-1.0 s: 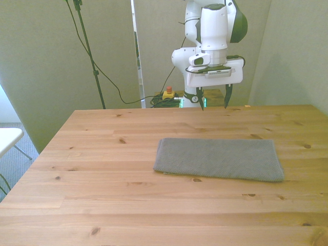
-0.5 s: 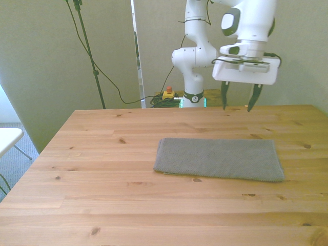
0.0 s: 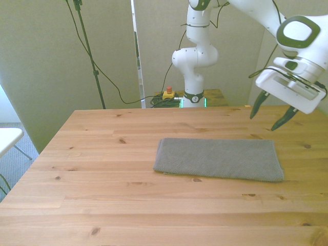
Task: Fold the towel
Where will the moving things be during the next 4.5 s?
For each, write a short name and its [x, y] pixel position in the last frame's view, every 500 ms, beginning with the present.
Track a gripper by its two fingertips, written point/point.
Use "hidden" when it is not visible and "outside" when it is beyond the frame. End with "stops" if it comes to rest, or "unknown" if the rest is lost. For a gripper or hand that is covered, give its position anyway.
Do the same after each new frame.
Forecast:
gray towel: [219, 159] [217, 159] [215, 158] [214, 158] [212, 158] [209, 155] [201, 149] [186, 146] [169, 149] [167, 152]
robot gripper: [251, 119]/[271, 130] [245, 128]/[268, 138] [240, 137]/[265, 145] [238, 143]/[263, 150] [243, 146]/[261, 149] [239, 138]/[251, 139] [218, 117]/[228, 118] [185, 105]/[193, 106] [153, 110]/[160, 111] [149, 119]/[157, 119]

